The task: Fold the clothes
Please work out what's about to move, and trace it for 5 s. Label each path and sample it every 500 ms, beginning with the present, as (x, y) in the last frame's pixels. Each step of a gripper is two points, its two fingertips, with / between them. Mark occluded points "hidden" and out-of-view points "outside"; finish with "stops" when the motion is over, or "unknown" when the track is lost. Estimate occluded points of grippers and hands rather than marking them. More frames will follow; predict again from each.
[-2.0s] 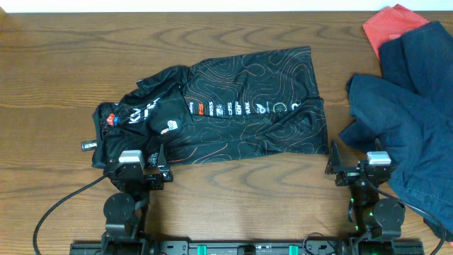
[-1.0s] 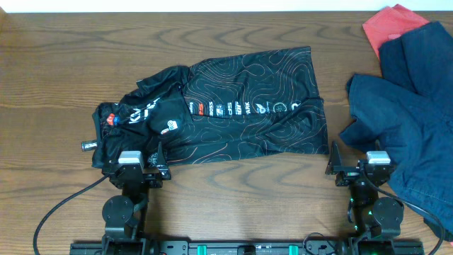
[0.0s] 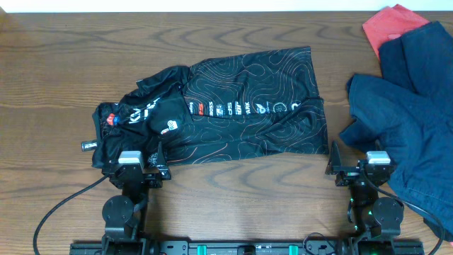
black patterned jersey: (220, 113) (220, 113) (220, 113) (220, 113) (220, 113) (220, 113) (220, 113) (217, 112) (212, 108) stops
robot's left gripper: (121, 144)/(159, 142) (121, 144)/(159, 142) (126, 147)/(162, 144) (123, 122)/(160, 117) (120, 84)/(157, 78) (128, 83)/(154, 77) (141, 87)/(154, 84) (132, 53)/(133, 53) (98, 63)/(119, 51) (104, 63)/(126, 52) (114, 69)/(135, 58)
robot's right gripper: (335, 141)/(375, 141) (334, 141)/(375, 141) (331, 143)/(368, 144) (332, 126)/(369, 129) (328, 111)/(365, 113) (327, 115)/(360, 118) (330, 117)/(354, 119) (333, 118)/(351, 120) (331, 103)/(353, 105) (300, 62)/(331, 58) (290, 54)/(319, 50)

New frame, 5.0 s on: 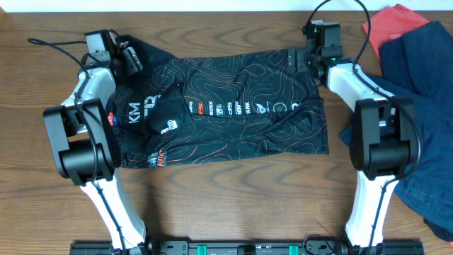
black patterned jersey: (212, 108) (212, 108) (212, 108) (212, 107) (213, 110) (214, 119) (214, 134) stops
robot's left gripper: (114, 69)/(135, 58) (118, 65)/(138, 56) (130, 60)/(131, 60) (131, 64)/(132, 64) (132, 67)/(133, 67) (125, 81)/(126, 80) (129, 116)/(130, 115) (129, 131)/(129, 131) (118, 140)/(130, 136) (131, 131)/(143, 127) (139, 137)/(151, 133)
robot's right gripper: (290, 54)/(319, 50) (288, 56)/(317, 52) (288, 51)/(315, 48) (297, 49)/(303, 48) (308, 55)/(308, 55) (331, 70)/(331, 70) (338, 109)/(338, 109) (335, 122)/(341, 122) (331, 128)/(345, 127) (321, 131)/(342, 133) (313, 135)/(333, 136)

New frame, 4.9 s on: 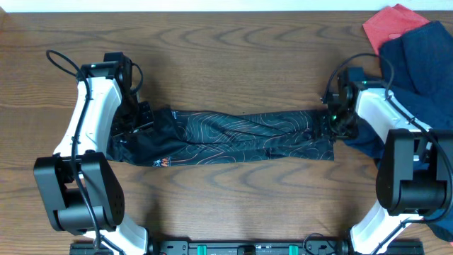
black patterned jersey: (212, 137) (212, 137) (214, 137) (203, 137) (196, 137) stops
robot's left gripper: (139, 136)/(150, 133) (139, 137)/(151, 133) (134, 138)/(146, 134) (126, 137)/(138, 132) (126, 137)/(138, 132) (126, 137)/(138, 132) (126, 137)/(138, 132) (126, 137)/(138, 132) (126, 137)/(138, 131) (151, 114)/(167, 109) (171, 109)/(186, 104)
robot's right gripper: (314, 137)/(334, 138) (323, 134)/(323, 134) (332, 134)/(332, 134) (294, 121)/(294, 121) (255, 133)/(255, 133) (229, 138)/(234, 136) (238, 133)/(249, 128) (247, 141)/(257, 137) (226, 164)/(234, 158) (249, 129)/(265, 123) (265, 128)/(280, 123)

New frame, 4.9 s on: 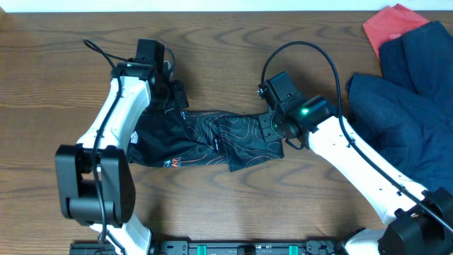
robot's left gripper: (171, 107)/(187, 102) (174, 113)/(182, 110) (177, 116)/(178, 115) (187, 122)/(188, 122) (177, 119)/(193, 116) (177, 118)/(187, 116) (180, 123)/(181, 123) (188, 130)/(201, 128) (126, 126)/(148, 116) (109, 140)/(138, 126) (115, 145)/(140, 133)
robot's right gripper: (264, 127)/(279, 123) (266, 129)/(281, 124) (267, 130)/(281, 126) (267, 130)/(281, 126) (267, 130)/(281, 126) (268, 131)/(282, 127) (268, 131)/(282, 127) (268, 131)/(282, 127) (277, 129)/(293, 126) stops

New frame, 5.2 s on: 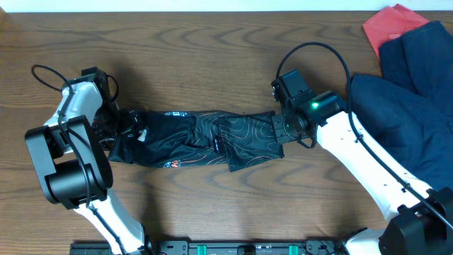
black patterned jersey: (195, 140) (193, 139) (185, 139) (182, 140) (199, 140) (216, 140) (217, 140) (219, 140) (223, 139) (226, 137) (229, 137)
robot's left gripper: (111, 146)/(140, 134) (109, 144)/(137, 132) (128, 138)/(129, 138) (118, 127)/(119, 127) (194, 129)/(194, 129) (224, 131)/(225, 131) (234, 116)/(257, 116) (163, 101)/(185, 93) (163, 115)/(185, 107) (165, 115)/(187, 107) (182, 106)/(204, 102)
robot's right gripper: (278, 132)/(295, 128) (279, 132)/(296, 129) (279, 132)/(296, 129) (292, 125)/(309, 124) (295, 123)/(312, 122) (295, 124)/(313, 123) (291, 126)/(309, 124) (237, 137)/(253, 129) (246, 139)/(246, 139) (272, 131)/(279, 130) (265, 134)/(274, 132)

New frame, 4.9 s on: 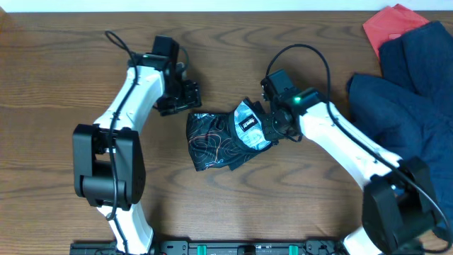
black patterned jersey: (228, 137) (231, 137) (223, 139) (223, 139) (224, 139) (174, 122) (125, 105) (92, 95) (86, 95) stops
robot's left gripper: (179, 107)/(201, 102) (190, 128)/(192, 127) (175, 145)/(190, 141) (173, 106)/(202, 101) (206, 107)/(230, 108) (218, 107)/(218, 107) (97, 79)/(97, 78) (45, 111)/(57, 83) (73, 63)/(100, 43) (175, 86)/(208, 90) (152, 94)/(190, 98)
robot's right gripper: (269, 131)/(278, 130) (262, 142)/(269, 140) (265, 119)/(276, 117) (274, 116)/(290, 113) (276, 122)/(293, 119) (278, 122)/(294, 119) (279, 124)/(296, 120) (280, 124)/(296, 120) (266, 103)/(294, 100) (291, 96)/(325, 96) (309, 104)/(350, 104)

